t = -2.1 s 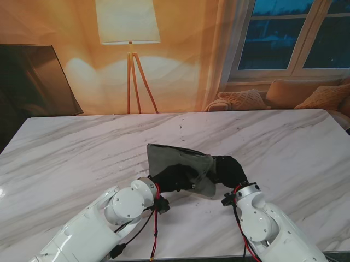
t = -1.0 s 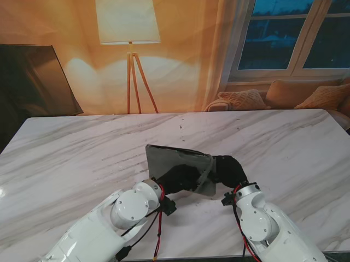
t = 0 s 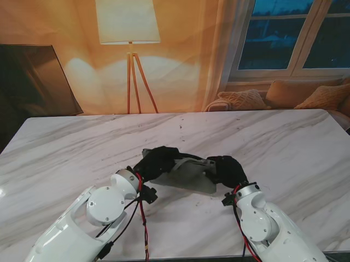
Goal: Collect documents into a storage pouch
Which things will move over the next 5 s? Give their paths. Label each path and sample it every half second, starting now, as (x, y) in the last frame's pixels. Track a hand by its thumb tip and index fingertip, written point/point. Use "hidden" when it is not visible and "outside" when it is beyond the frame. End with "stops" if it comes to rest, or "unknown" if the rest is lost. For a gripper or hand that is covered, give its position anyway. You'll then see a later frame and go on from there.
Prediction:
grey zippered storage pouch: (180, 170) (180, 170) (180, 171) (180, 170) (180, 171) (180, 171) (179, 171) (178, 172) (178, 172) (177, 173) (177, 176)
left black-gloved robot hand: (173, 164)/(180, 158) (159, 158)/(167, 153) (165, 154)/(173, 151) (173, 157)/(181, 153) (166, 155)/(175, 152) (156, 158)/(162, 153) (144, 156)/(151, 152) (131, 155)/(137, 151) (118, 153)/(124, 150) (107, 152)/(113, 149) (109, 154)/(115, 149)

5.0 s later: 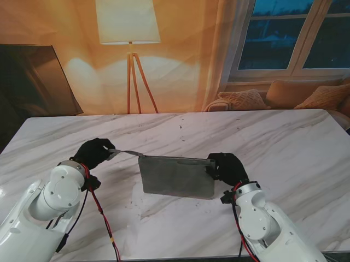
grey zippered storage pouch: (177, 176) (180, 173) (183, 168) (184, 167) (184, 165) (185, 161) (185, 161) (185, 161) (184, 164) stops
left black-gloved robot hand: (109, 154)/(115, 149) (119, 154)/(122, 144) (124, 161)/(122, 141) (130, 171)/(130, 149) (133, 164)/(132, 142) (143, 165)/(142, 145) (151, 169)/(149, 151) (155, 171)/(153, 153) (156, 168)/(154, 151) (158, 165)/(156, 146) (154, 168)/(152, 145)
right black-gloved robot hand: (206, 169)/(208, 160) (207, 163)/(210, 153) (209, 155)/(212, 146) (209, 153)/(213, 145) (208, 151)/(213, 142) (208, 145)/(213, 136) (208, 151)/(213, 138) (210, 152)/(213, 136) (213, 147)/(215, 130) (209, 160)/(208, 139) (205, 169)/(202, 145)

